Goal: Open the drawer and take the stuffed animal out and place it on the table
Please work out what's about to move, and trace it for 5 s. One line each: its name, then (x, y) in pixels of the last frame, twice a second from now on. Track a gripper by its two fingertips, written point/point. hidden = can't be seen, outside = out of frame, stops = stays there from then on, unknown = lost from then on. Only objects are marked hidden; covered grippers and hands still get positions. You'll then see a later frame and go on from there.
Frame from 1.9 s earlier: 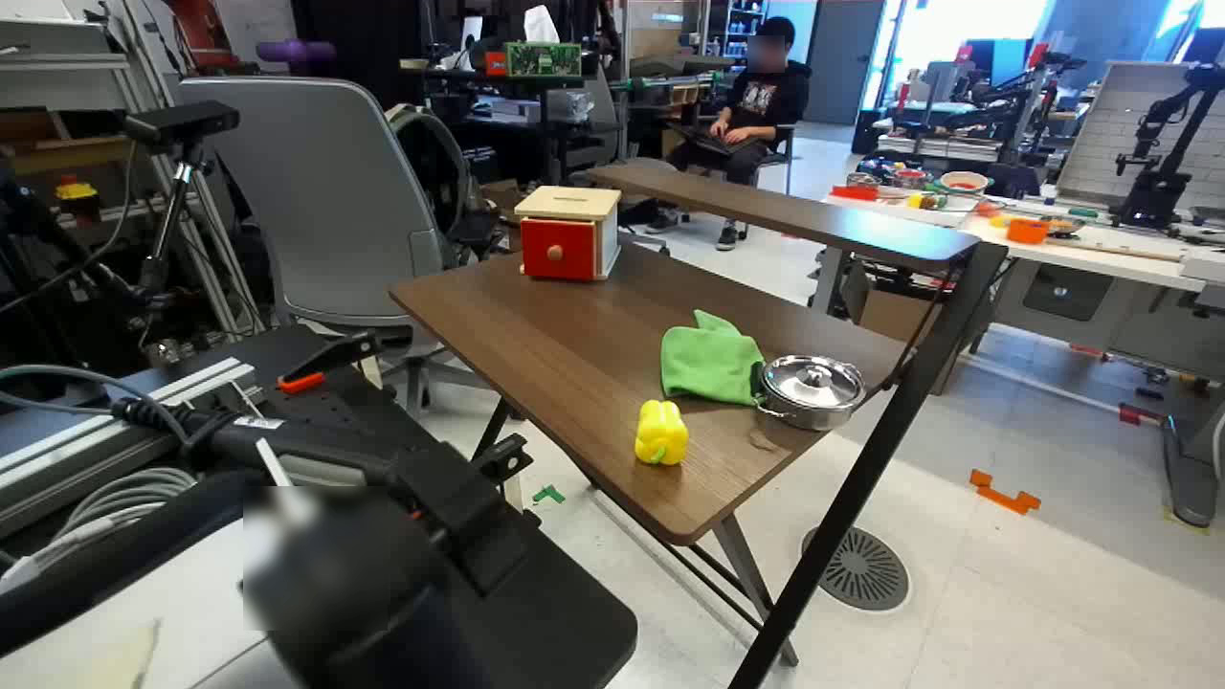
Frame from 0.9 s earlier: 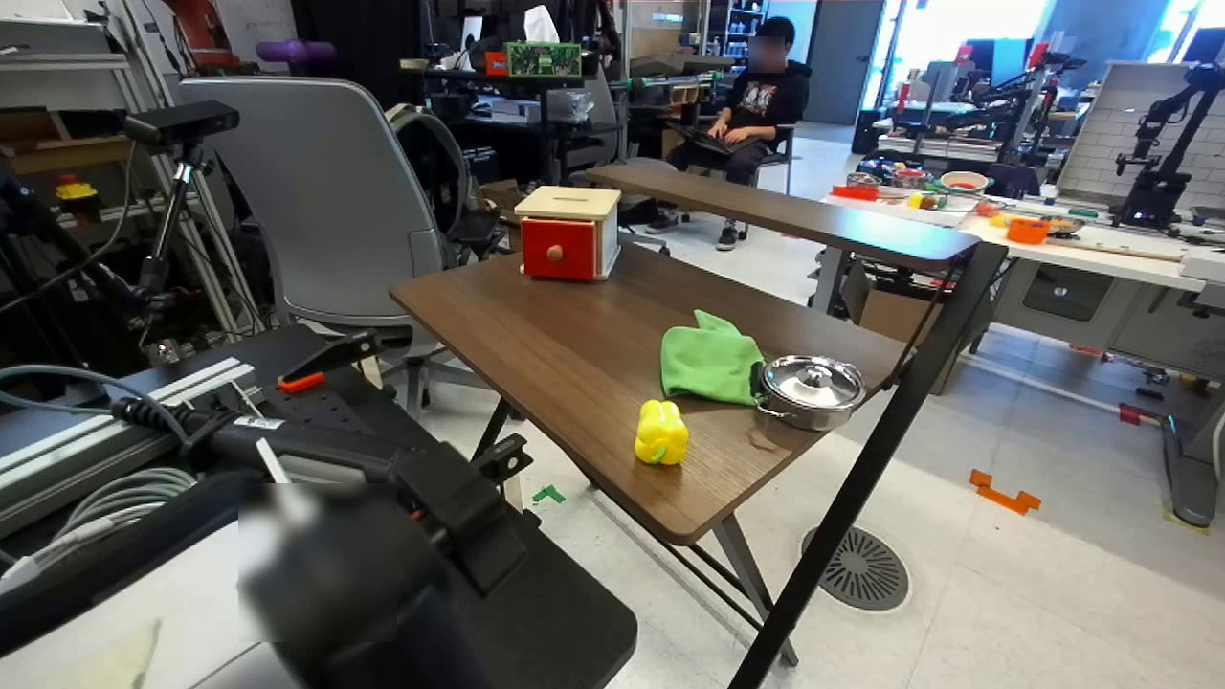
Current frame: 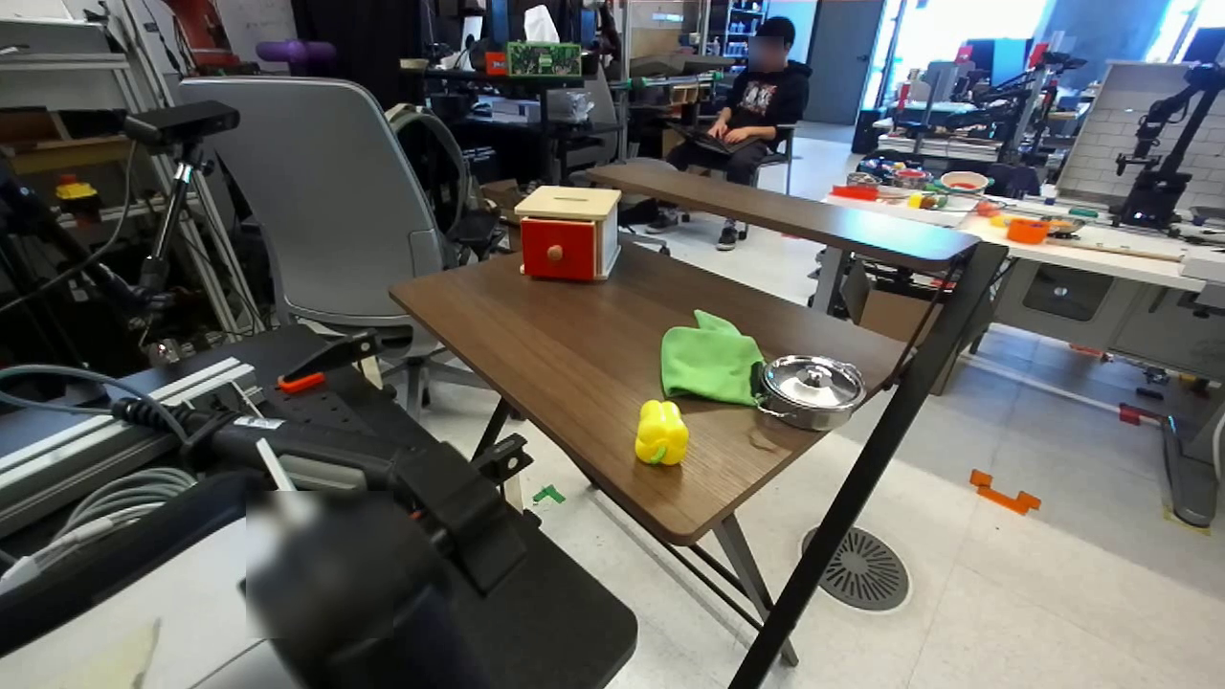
gripper: (584, 45)/(506, 45) (589, 174)/(526, 167) (586, 217)/(528, 213) (581, 240)/(524, 236) (585, 251)/(531, 247) (587, 259)/(537, 255) (573, 266)/(552, 264) (567, 266)/(552, 264) (562, 271)/(547, 269) (555, 277)/(540, 276) (552, 281)/(536, 279)

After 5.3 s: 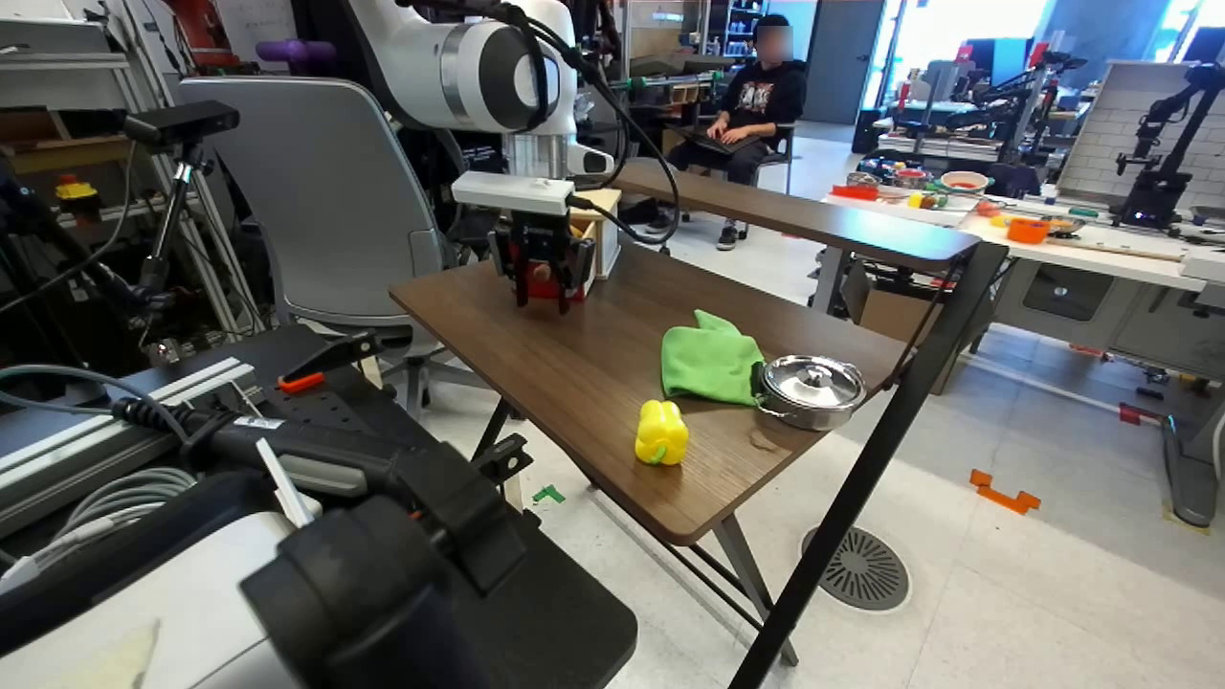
brown stuffed animal: hidden hidden hidden hidden (551, 237) (551, 237) (553, 238) (559, 238) (567, 234) (605, 247) (636, 258)
gripper: (563, 310)/(526, 304) (583, 303)/(528, 291) (591, 231)/(536, 221) (575, 218)/(523, 208) (569, 229)/(530, 221) (581, 234)/(533, 224) (574, 240)/(543, 234) (567, 239)/(561, 238) (573, 226)/(569, 226) (608, 200)/(604, 200) (636, 268)/(632, 267)

